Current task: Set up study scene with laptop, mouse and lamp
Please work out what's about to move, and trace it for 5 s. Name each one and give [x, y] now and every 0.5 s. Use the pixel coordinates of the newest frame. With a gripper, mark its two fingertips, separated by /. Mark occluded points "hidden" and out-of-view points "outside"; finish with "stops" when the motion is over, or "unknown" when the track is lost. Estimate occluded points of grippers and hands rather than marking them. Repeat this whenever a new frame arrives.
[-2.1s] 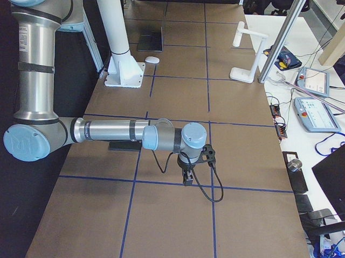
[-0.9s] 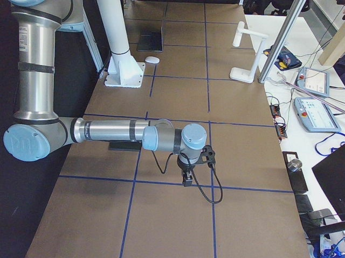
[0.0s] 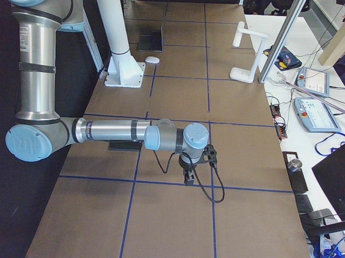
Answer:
grey laptop: [151, 39] [151, 39] [151, 39] [151, 39] [151, 39] [151, 39] [151, 39] [151, 39] [151, 39] [154, 37] [157, 35]
robot's left gripper: outside outside/[184, 1] outside/[178, 2] [169, 5]/[173, 9] [162, 12]/[170, 16] [160, 13]/[170, 16] [157, 18]/[167, 20] [157, 20]/[166, 21] [158, 21]/[165, 22] [160, 22]/[164, 23] [166, 20]/[167, 20]

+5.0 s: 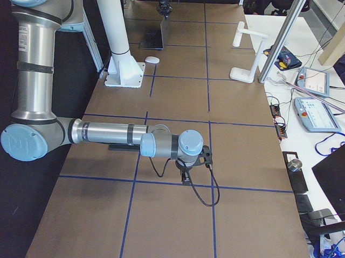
grey laptop: [156, 35] [170, 35] [185, 35] [191, 47] [196, 59] [197, 65] [197, 70] [197, 74] stops
robot's left gripper: [166, 20]/[167, 20] [176, 16]/[177, 16] [191, 19]/[191, 19] [203, 27]/[204, 27] [209, 38]/[210, 38] [208, 49]/[209, 49] [208, 55]/[208, 55] [210, 57]/[210, 57] [210, 58]/[211, 57] [211, 58]/[212, 57] [212, 56]/[216, 55]
robot's right gripper: [180, 162]/[184, 180] [180, 161]/[183, 179] [179, 163]/[182, 181] [178, 165]/[181, 183] [179, 166]/[181, 184] stops

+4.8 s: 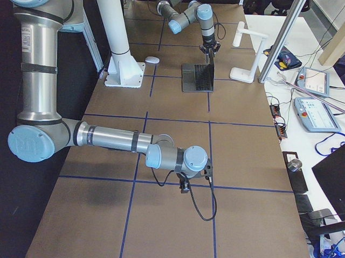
black mouse pad: [125, 142] [125, 142] [125, 142] [125, 142] [125, 142] [125, 142] [125, 142] [125, 142] [125, 142] [125, 141] [129, 134]
robot's left gripper: [210, 57]/[214, 57] [213, 53]/[220, 52] [212, 49]/[220, 48] [204, 43]/[212, 42] [196, 38]/[204, 38] [187, 38]/[195, 39] [173, 36]/[178, 39] [167, 37]/[171, 42] stops
robot's right gripper: [180, 168]/[182, 187] [182, 166]/[185, 185] [184, 160]/[187, 178] [185, 147]/[187, 164] [173, 137]/[174, 153] [159, 136]/[159, 151] [148, 138]/[147, 152] [142, 139]/[140, 152] [139, 141]/[136, 153] [138, 143]/[135, 154] [137, 146]/[137, 148]

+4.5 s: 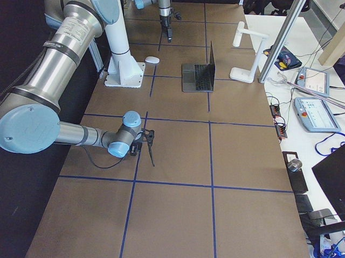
black mouse pad: [125, 142] [129, 134] [133, 127] [142, 119] [166, 110] [187, 103] [190, 103] [193, 103] [196, 104] stops
robot's left gripper: [166, 38]/[170, 43] [166, 38]/[170, 43] [166, 37]/[170, 42] [164, 37]/[167, 43] [159, 41]/[160, 48] [158, 44]/[157, 51] [158, 44]/[157, 51] [157, 46]/[154, 53] [156, 50]/[151, 57] [156, 54]/[151, 60] [156, 56]/[151, 62]
robot's right gripper: [138, 143]/[135, 154] [137, 146]/[137, 149] [142, 133]/[142, 134] [157, 120]/[157, 120] [181, 112]/[181, 113] [200, 107]/[200, 108] [206, 107]/[206, 107] [207, 106]/[207, 108] [210, 102]/[208, 111] [211, 98]/[208, 110] [211, 97]/[209, 109]

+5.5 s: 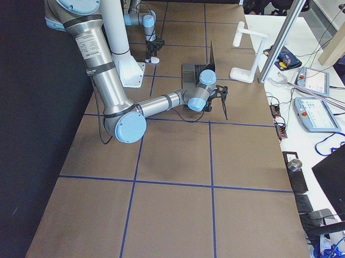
white computer mouse: [152, 60] [152, 60] [155, 59] [160, 61] [168, 68] [183, 80] [196, 91] [196, 95] [196, 98] [196, 100] [196, 102]
robot's left gripper: [156, 56]/[151, 62] [155, 58]/[151, 62] [156, 57]/[153, 61] [162, 60]/[158, 63] [169, 67]/[167, 71] [184, 78]/[183, 83] [198, 90]/[197, 95] [200, 95]/[199, 100] [198, 97]/[198, 102] [196, 98]/[196, 103] [196, 96]/[195, 104]
robot's right gripper: [211, 97]/[209, 109] [211, 97]/[209, 109] [211, 95]/[209, 108] [215, 97]/[212, 110] [216, 103]/[213, 117] [217, 106]/[215, 120] [219, 106]/[216, 121] stops

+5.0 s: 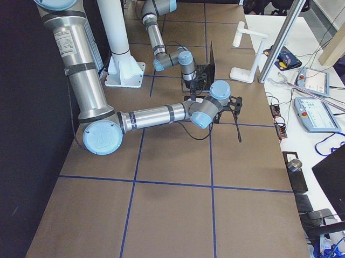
robot's left gripper: [196, 96]/[195, 104] [196, 95]/[196, 103] [194, 90]/[194, 97] [191, 76]/[191, 81] [194, 55]/[193, 59] [199, 38]/[197, 42] [202, 21]/[198, 25] [198, 4]/[194, 10] outside outside outside
robot's right gripper: [220, 105]/[218, 120] [222, 106]/[219, 121] [225, 108]/[222, 124] [223, 123]/[221, 140] [216, 140]/[217, 158] [204, 154]/[209, 172] [185, 149]/[189, 167] [183, 149]/[186, 167] [183, 150]/[186, 168] [182, 154]/[185, 172] [185, 155]/[188, 173]

